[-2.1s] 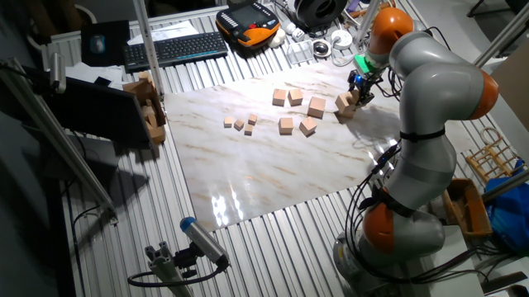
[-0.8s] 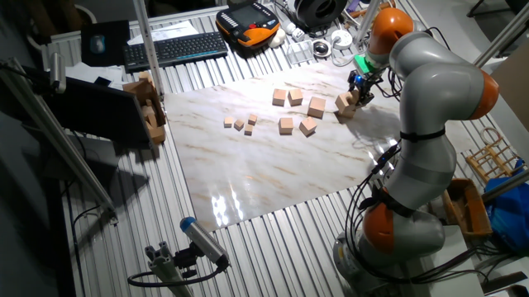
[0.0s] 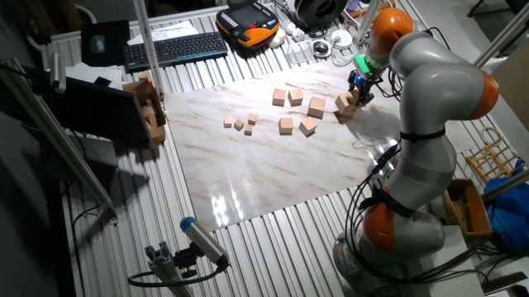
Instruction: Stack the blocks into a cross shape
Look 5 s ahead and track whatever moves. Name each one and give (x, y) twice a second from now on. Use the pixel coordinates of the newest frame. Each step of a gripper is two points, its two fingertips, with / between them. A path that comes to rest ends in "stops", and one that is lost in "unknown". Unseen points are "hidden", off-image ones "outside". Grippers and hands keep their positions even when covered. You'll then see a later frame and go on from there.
gripper: (348, 94)/(355, 105) (348, 94)/(354, 105) (348, 94)/(354, 105) (348, 94)/(354, 105) (347, 93)/(355, 106) (348, 93)/(355, 106) (348, 92)/(355, 105) (349, 90)/(356, 103) (346, 88)/(354, 101) (339, 88)/(346, 101) (331, 92)/(337, 101)

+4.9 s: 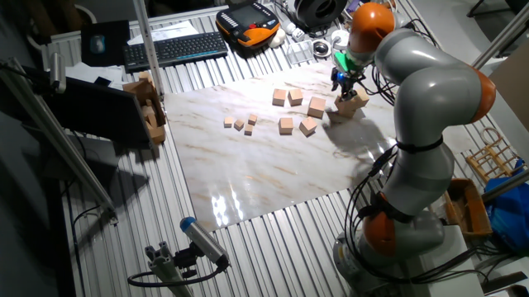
gripper: (333, 92)/(339, 101) (328, 94)/(335, 102) (325, 95)/(334, 103) (324, 96)/(332, 103) (325, 98)/(329, 102) (327, 100)/(327, 100) (328, 100)/(328, 100) (327, 100)/(327, 100) (328, 100)/(328, 100) (326, 101)/(326, 101) (324, 99)/(324, 104)

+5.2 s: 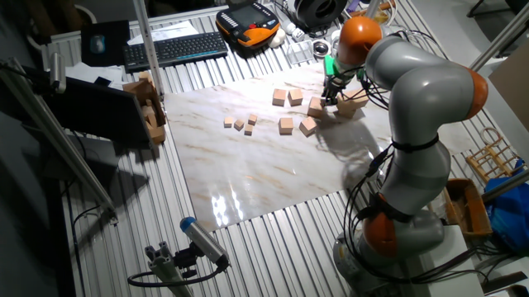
gripper: (322, 98)/(323, 105) (322, 94)/(322, 109) (322, 93)/(321, 111) (321, 95)/(319, 112) stops

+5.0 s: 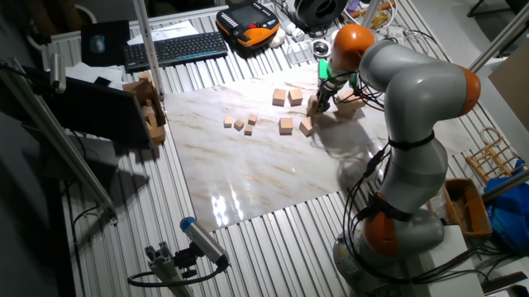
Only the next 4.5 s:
large wooden cube: (316, 106) (320, 100) (327, 94) (332, 92) (335, 92) stops
gripper: (316, 99)/(317, 111) (319, 93)/(321, 105) (325, 86)/(329, 98) (330, 85)/(337, 96) (332, 86)/(341, 96) (331, 86)/(342, 95) (331, 87)/(343, 95) stops

